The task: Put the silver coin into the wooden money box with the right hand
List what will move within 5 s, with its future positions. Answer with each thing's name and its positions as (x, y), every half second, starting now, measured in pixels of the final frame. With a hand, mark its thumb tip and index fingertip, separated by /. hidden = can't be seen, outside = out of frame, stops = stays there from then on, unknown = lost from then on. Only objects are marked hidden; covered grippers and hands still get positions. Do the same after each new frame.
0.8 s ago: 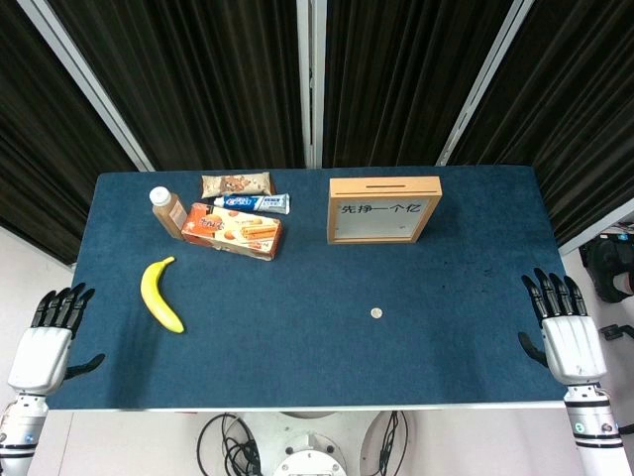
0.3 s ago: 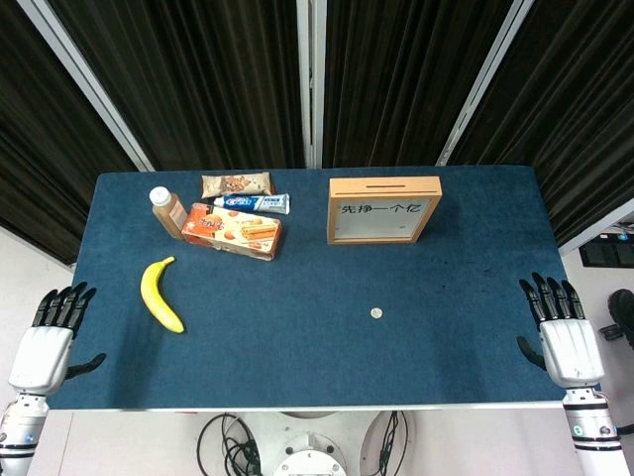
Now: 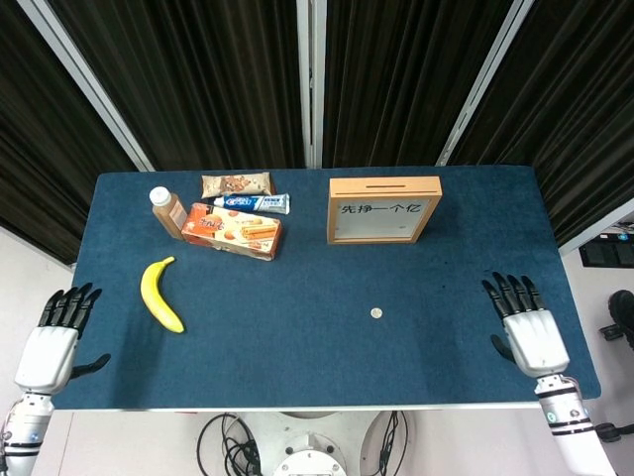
right robot hand: (492, 336)/(482, 281) (421, 334)/(396, 292) (398, 328)/(381, 298) (388, 325)/(376, 301) (384, 322)/(374, 308) (383, 320)/(376, 313) stops

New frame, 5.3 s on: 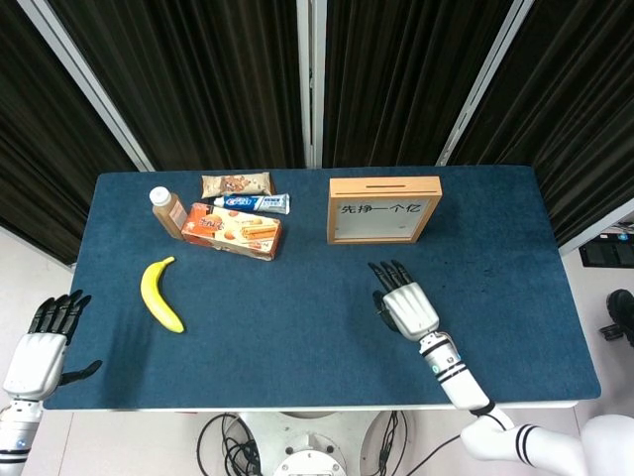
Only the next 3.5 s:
silver coin: (379, 311) (381, 252) (380, 198) (382, 182) (390, 184) (388, 187) (382, 207) (375, 229)
right robot hand: (381, 314)/(378, 308) (383, 255)/(382, 248) (382, 201)/(381, 194) (384, 185)/(383, 179) (392, 187)/(391, 181) (390, 189)/(389, 183) (390, 190)/(391, 162) (414, 207)/(420, 155)

